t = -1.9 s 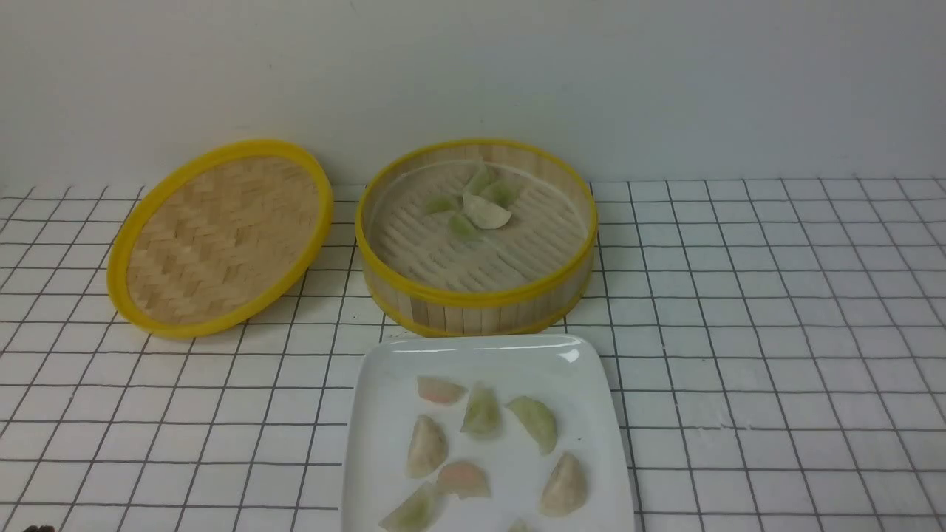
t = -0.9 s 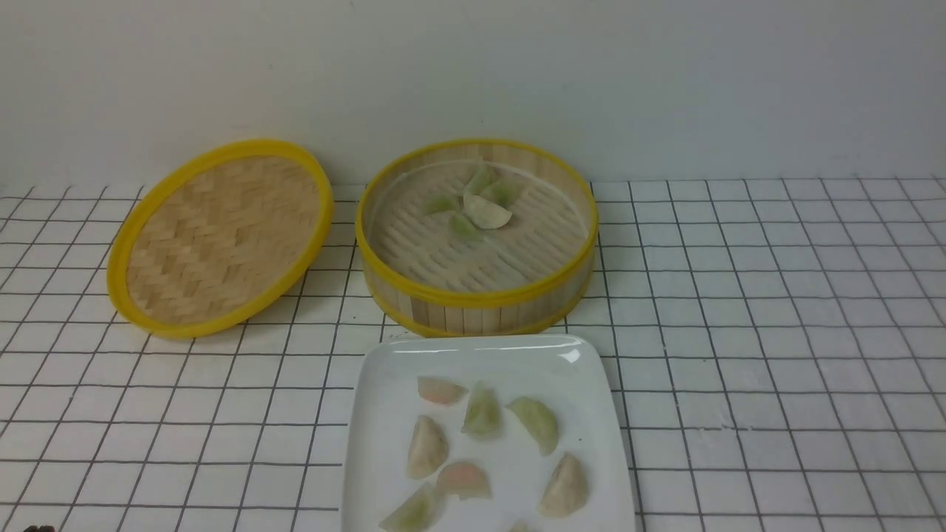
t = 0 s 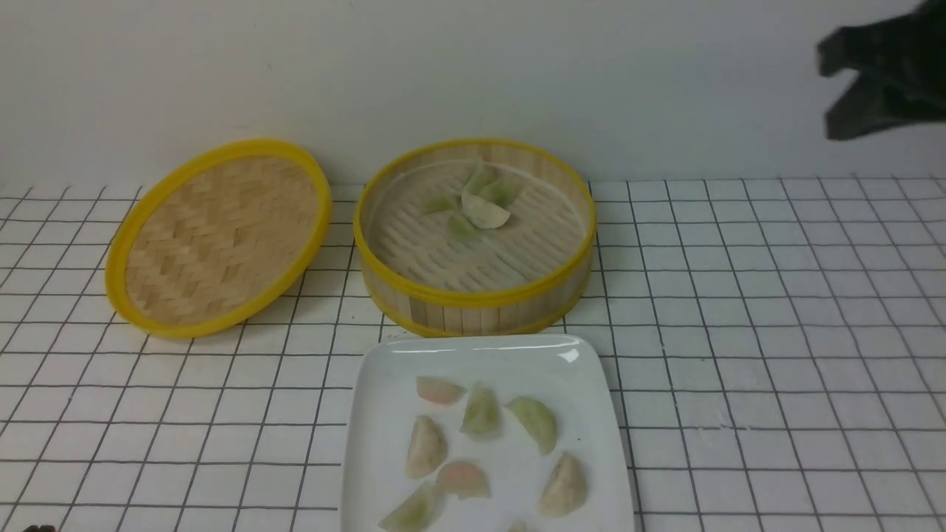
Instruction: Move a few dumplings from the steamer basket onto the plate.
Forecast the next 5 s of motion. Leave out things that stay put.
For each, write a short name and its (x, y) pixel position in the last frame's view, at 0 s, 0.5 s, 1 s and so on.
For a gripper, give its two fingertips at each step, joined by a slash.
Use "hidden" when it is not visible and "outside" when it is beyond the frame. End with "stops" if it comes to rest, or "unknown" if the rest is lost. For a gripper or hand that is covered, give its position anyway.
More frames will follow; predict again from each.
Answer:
bamboo steamer basket: (476, 236) (476, 236) (476, 236) (476, 236) (476, 236) (476, 236) (476, 236) (496, 238) (529, 239) stops
white dumpling: (486, 211) (486, 211) hidden hidden hidden (486, 211) (486, 211) (505, 212) (535, 214) (534, 214) hidden
green dumpling: (464, 228) (464, 228) (464, 228) (464, 228) (464, 228) (464, 228) (464, 228) (482, 229) (513, 231) stops
robot's left gripper: outside outside outside outside outside outside (39, 502)/(39, 502) outside (59, 317)/(59, 317) (241, 263)/(241, 263) (328, 274)/(328, 274)
robot's right gripper: (835, 124)/(835, 124) (515, 125)/(516, 125) (498, 206)/(517, 200) (491, 222)/(521, 204) (481, 178)/(515, 171) (497, 149)/(532, 143) (513, 149)/(548, 141) (577, 228)/(579, 227) (585, 168)/(587, 168) (548, 208)/(576, 199) (537, 222)/(549, 217)

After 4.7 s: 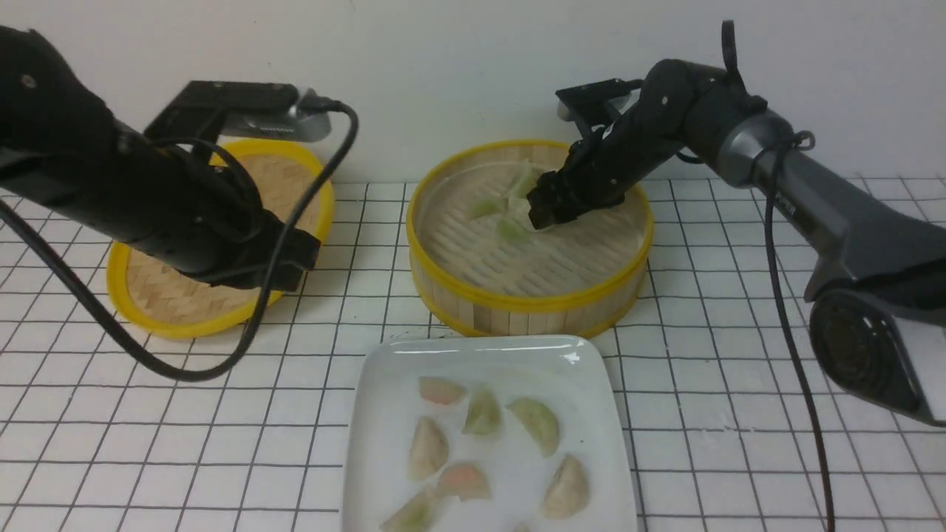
white dumpling: (531, 214) hidden (588, 199) (600, 238) (612, 276) (603, 317) (582, 360) (565, 395) stops
green dumpling: (513, 231) (507, 236) (504, 238) hidden hidden hidden hidden (384, 385) (382, 429) (379, 472) (378, 489)
robot's left gripper: (295, 276)/(295, 276) (351, 228)/(351, 228) (429, 199)/(431, 199) (497, 221)/(526, 237) (499, 227)/(523, 241) (483, 167)/(510, 182) (383, 180)/(419, 197) (383, 379)/(416, 394) (377, 385)/(430, 409) (402, 286)/(408, 289) (300, 191)/(300, 191)
robot's right gripper: (538, 218)/(566, 209) (545, 219)/(558, 215) (610, 209)/(626, 205) (654, 309)/(670, 304) (650, 301)/(667, 297) (644, 295)/(661, 291) (641, 304)/(658, 299) (590, 395)/(606, 387) (551, 320)/(597, 303) (937, 26)/(943, 25) outside

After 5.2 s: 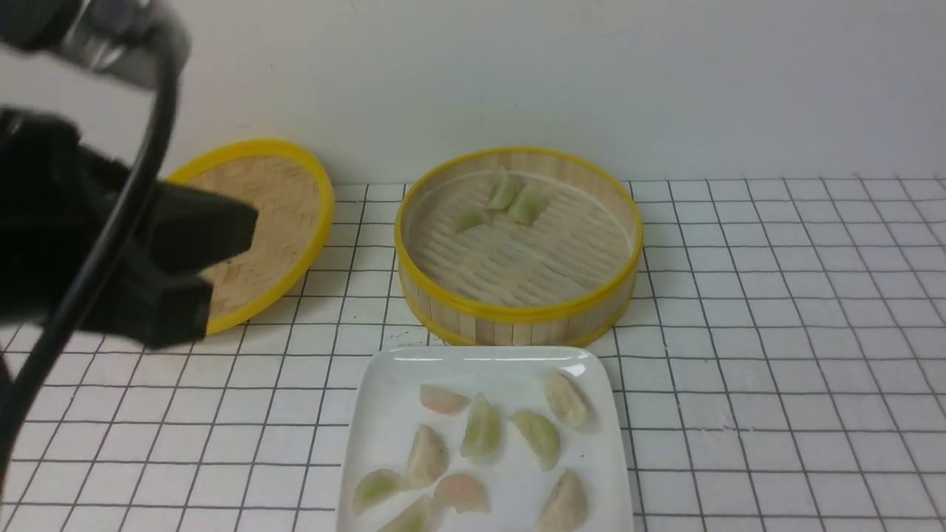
robot's left gripper: (250, 225)/(250, 225) (134, 385)/(134, 385) (127, 395)/(127, 395) (35, 498)/(35, 498) outside stops

